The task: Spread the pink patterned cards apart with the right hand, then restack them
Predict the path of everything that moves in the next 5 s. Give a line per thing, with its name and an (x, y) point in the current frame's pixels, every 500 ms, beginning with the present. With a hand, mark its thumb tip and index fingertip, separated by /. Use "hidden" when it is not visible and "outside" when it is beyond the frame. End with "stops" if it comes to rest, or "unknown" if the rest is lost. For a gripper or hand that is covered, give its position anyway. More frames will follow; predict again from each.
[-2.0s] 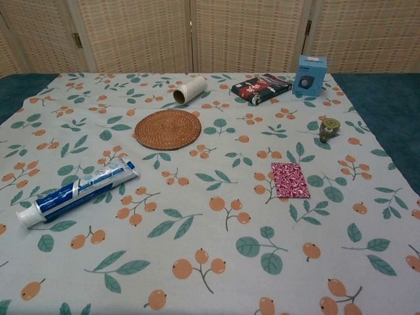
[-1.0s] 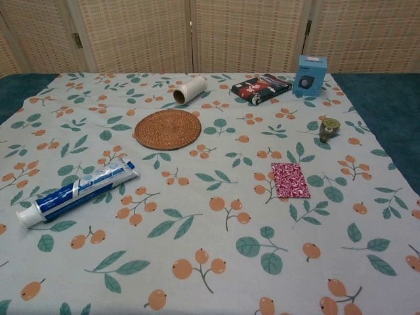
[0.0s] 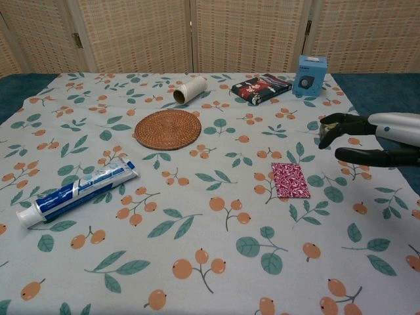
pink patterned card: (290, 180) (290, 180) (288, 179) (309, 177) (332, 177) stops
pink patterned card: (290, 180) (290, 180) (290, 180) (296, 180) (297, 180) (297, 180) (297, 180) (306, 195) (322, 216) (322, 216) (327, 225)
right robot hand: (336, 154)/(321, 147) (300, 176)/(296, 169) (280, 186)/(281, 179) (301, 185)/(301, 179) (349, 177)/(348, 169) (313, 170)/(314, 165) (293, 173)/(295, 169) (302, 193)/(302, 182) (325, 213)/(319, 197) (313, 202)/(311, 189) (321, 217)/(316, 200)

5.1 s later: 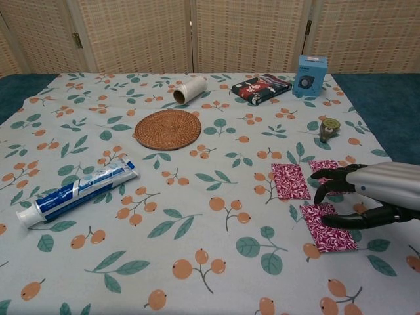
pink patterned card: (291, 181) (291, 181) (291, 181) (291, 181) (291, 181) (291, 181) (291, 181) (291, 181) (291, 181) (289, 179) (307, 173)
right robot hand: (322, 220)/(317, 203) (342, 194)/(333, 170) (337, 180)/(326, 149) (317, 185)/(305, 149) (299, 191)/(289, 155) (295, 196)/(283, 157) (294, 199)/(283, 161) (295, 200)/(284, 162) (301, 201)/(284, 163) (300, 197)/(283, 161) (320, 191)/(302, 156)

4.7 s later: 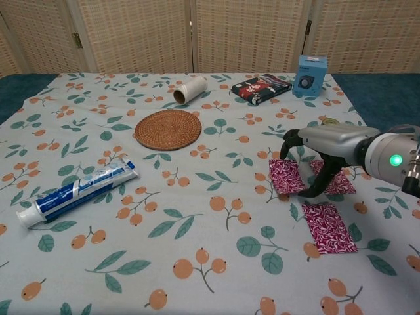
pink patterned card: (287, 176) (320, 172) (333, 172) (330, 172) (331, 175) stops
right robot hand: (299, 193)/(282, 158) (335, 189)/(315, 154) (348, 189)/(328, 155) (344, 190)/(322, 154) (346, 191)/(322, 152) (349, 201)/(320, 157) (351, 234)/(316, 182) (348, 254)/(312, 198) (344, 256)/(311, 202) (344, 255)/(311, 202) (345, 248)/(314, 197)

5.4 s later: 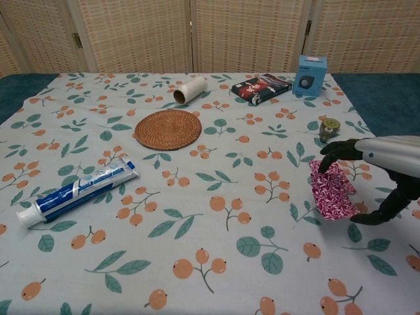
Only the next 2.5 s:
pink patterned card: (334, 196) (341, 174) (335, 170) (330, 173) stops
right robot hand: (351, 219)/(321, 172) (357, 193)/(329, 154) (349, 186)/(326, 151) (344, 189)/(322, 154) (346, 189)/(322, 153) (348, 189)/(322, 148)

